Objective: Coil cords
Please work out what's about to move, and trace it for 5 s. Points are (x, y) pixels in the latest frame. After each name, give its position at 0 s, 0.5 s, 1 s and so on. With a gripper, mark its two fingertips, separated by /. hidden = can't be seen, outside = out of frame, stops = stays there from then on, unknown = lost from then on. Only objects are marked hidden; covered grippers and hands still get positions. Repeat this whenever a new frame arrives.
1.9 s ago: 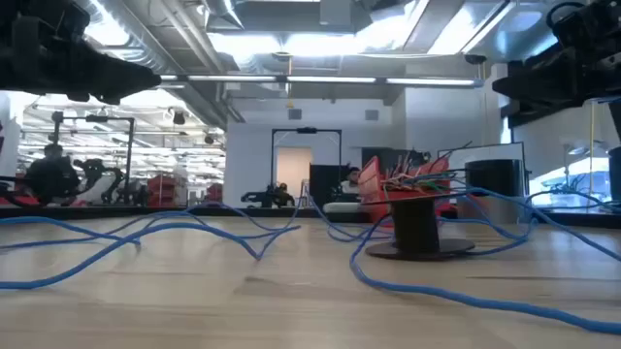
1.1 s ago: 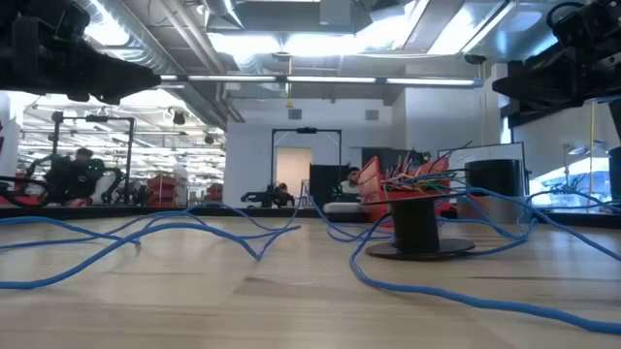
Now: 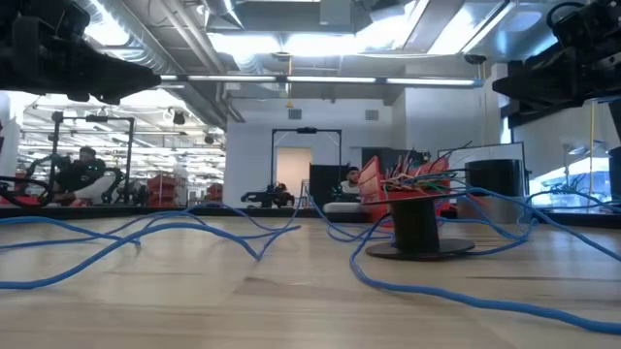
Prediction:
black spool: (417, 225) (417, 225) (417, 225) (417, 225) (417, 225) (417, 225) (414, 225) (412, 226) (403, 211) (370, 140) (337, 68)
blue cord: (340, 240) (340, 240) (340, 240) (340, 240) (340, 240) (339, 241) (338, 241) (337, 242) (333, 241) (321, 234) (309, 226)
robot's left gripper: (163, 82)/(156, 79) (163, 82)/(156, 79) (163, 82)/(156, 79) (163, 52)/(157, 38) (196, 2)/outside outside outside (307, 12)/outside (306, 16)/(304, 6) (302, 26)/(300, 16) (315, 17)/(312, 10)
robot's right gripper: (496, 91)/(494, 92) (496, 91)/(494, 92) (494, 81)/(493, 82) (493, 69)/(492, 71) (491, 51)/(489, 52) (491, 22)/(487, 26) (487, 89)/(456, 87) (469, 202)/(436, 174) (409, 214)/(389, 189) (356, 58)/(355, 57) (345, 45)/(345, 45)

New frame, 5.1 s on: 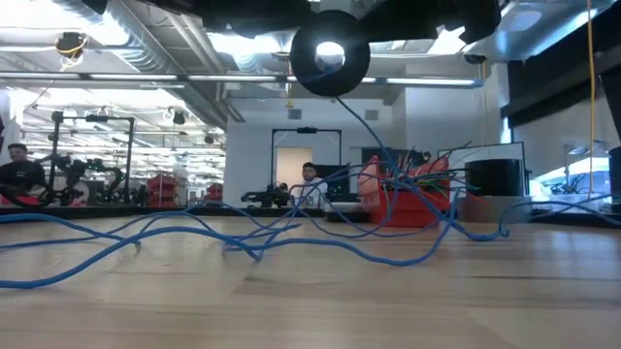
black spool: (330, 53) (311, 45) (308, 42) (308, 10) (321, 10) (319, 6) (310, 0) hidden hidden hidden hidden
blue cord: (307, 225) (307, 225) (307, 225) (307, 224) (307, 223) (307, 223) (307, 223) (314, 226) (328, 224) stops
robot's left gripper: (314, 19)/(311, 13) (310, 32)/(306, 26) (308, 31)/(307, 30) outside outside outside outside outside outside outside outside
robot's right gripper: (344, 43)/(344, 43) (327, 38)/(327, 38) (325, 33)/(325, 34) (406, 16)/(405, 18) (371, 93)/(377, 91) (372, 126)/(376, 124) (386, 183)/(388, 178) (464, 152)/(464, 151) (540, 136)/(540, 136) (571, 129)/(567, 128) (384, 49)/(392, 52)

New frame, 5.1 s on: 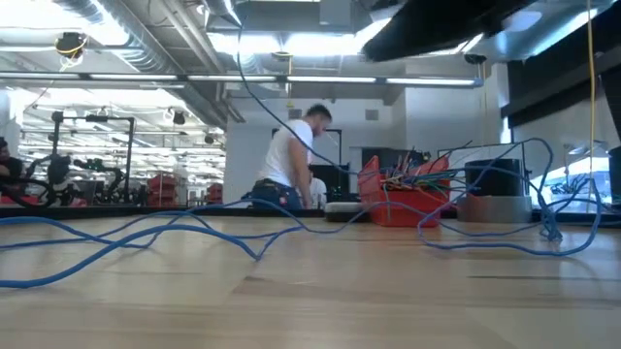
robot's right gripper: (349, 66)/(357, 67) (284, 127)/(293, 123) (287, 156)/(291, 153) (239, 82)/(240, 82) (220, 90)/(221, 91) (390, 130)/(391, 126) (299, 85)/(311, 87) (267, 75)/(278, 80) (274, 97)/(281, 99) (271, 110)/(277, 111) (248, 76)/(249, 76)

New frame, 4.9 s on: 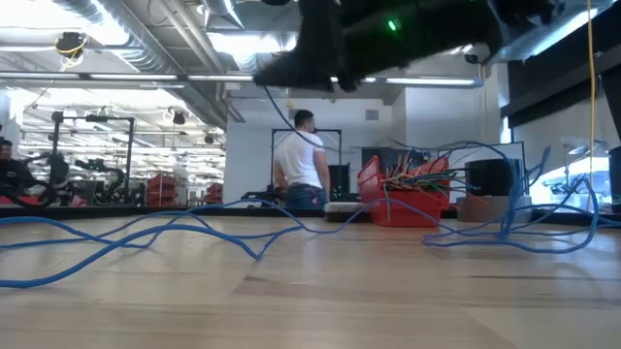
black spool: (275, 0) hidden hidden (281, 16) (289, 23) (290, 26) (289, 22) hidden hidden hidden hidden
robot's left gripper: outside outside outside (272, 0)/(273, 0) (284, 15)/(285, 15) (284, 16)/(284, 16) (281, 3)/(281, 3) outside outside outside outside
robot's right gripper: (257, 82)/(258, 82) (230, 50)/(230, 50) (218, 38)/(218, 38) (281, 17)/(281, 17) outside outside outside (373, 16)/(373, 16) (310, 38)/(310, 38) outside/(260, 0) (315, 6)/(319, 4)

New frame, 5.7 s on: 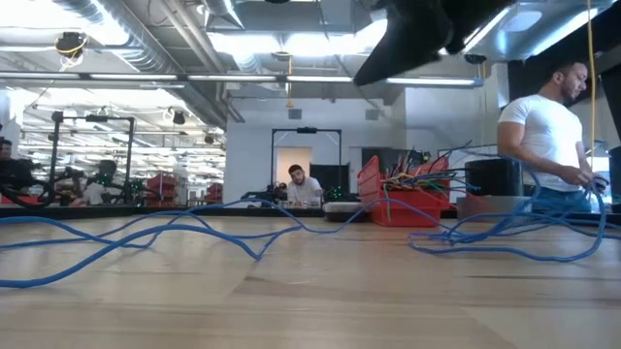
robot's right gripper: (356, 85)/(368, 83) (348, 68)/(357, 70) (358, 87)/(361, 86) (308, 85)/(309, 85) (271, 40)/(272, 41) (270, 25)/(270, 25) (295, 60)/(296, 60) (308, 53)/(308, 53) (256, 58)/(256, 58) (254, 23)/(255, 23) (252, 4)/(252, 5)

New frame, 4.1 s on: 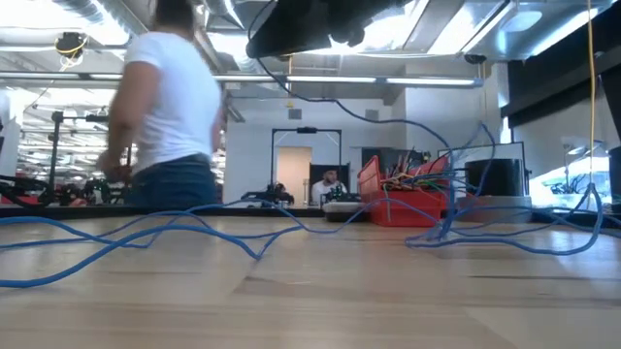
robot's right gripper: (255, 59)/(256, 59) (255, 22)/(256, 22) (252, 5)/(253, 6) (249, 23)/(249, 24) (258, 33)/(259, 34) (273, 50)/(274, 50) (247, 0)/(248, 1) outside (374, 2)/(375, 2) (292, 44)/(293, 45) outside/(335, 5)

